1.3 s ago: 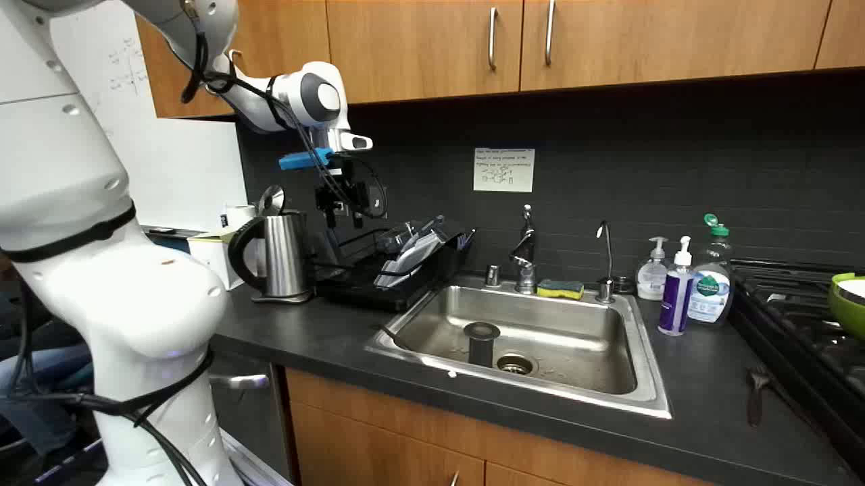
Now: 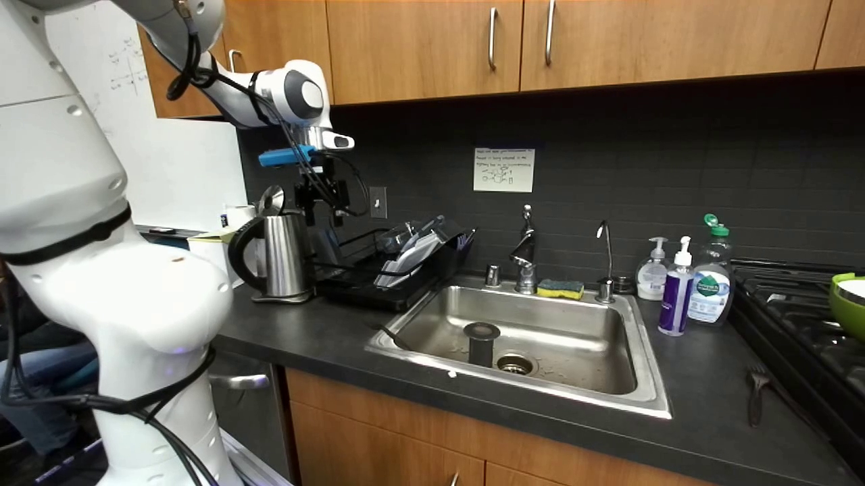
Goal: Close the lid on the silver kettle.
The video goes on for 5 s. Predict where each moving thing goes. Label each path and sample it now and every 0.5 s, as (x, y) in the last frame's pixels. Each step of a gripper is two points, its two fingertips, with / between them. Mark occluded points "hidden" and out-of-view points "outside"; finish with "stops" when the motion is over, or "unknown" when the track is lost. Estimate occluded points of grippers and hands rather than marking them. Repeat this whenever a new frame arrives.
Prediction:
gripper: (338, 226)/(312, 226) (320, 218)/(293, 219) (303, 211)/(277, 213) (287, 210)/(277, 211) (274, 211)/(274, 211) (271, 204)/(270, 204) (277, 207)/(276, 207) (280, 207)/(280, 207) stops

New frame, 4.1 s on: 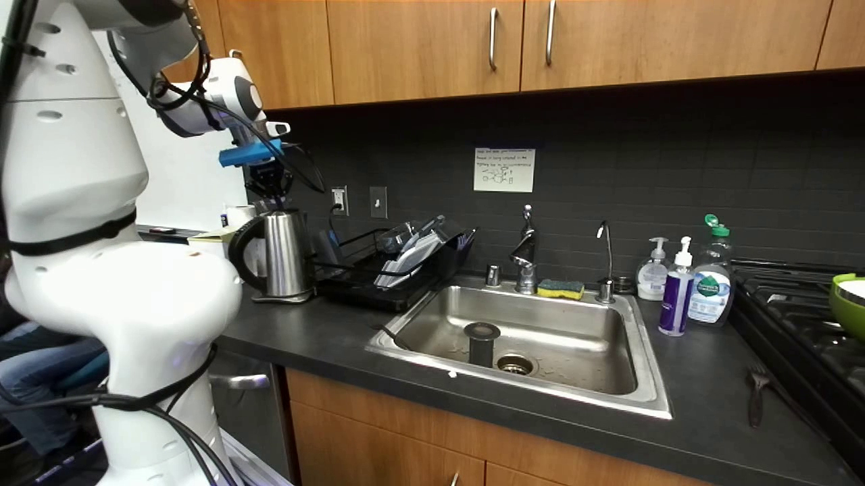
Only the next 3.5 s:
gripper: (283, 210)/(283, 210) (284, 211)/(284, 211) (285, 211)/(285, 211) (287, 211)/(287, 211) (298, 212)/(298, 212) (308, 210)/(308, 210) (317, 218)/(317, 219) (326, 226)/(322, 227)

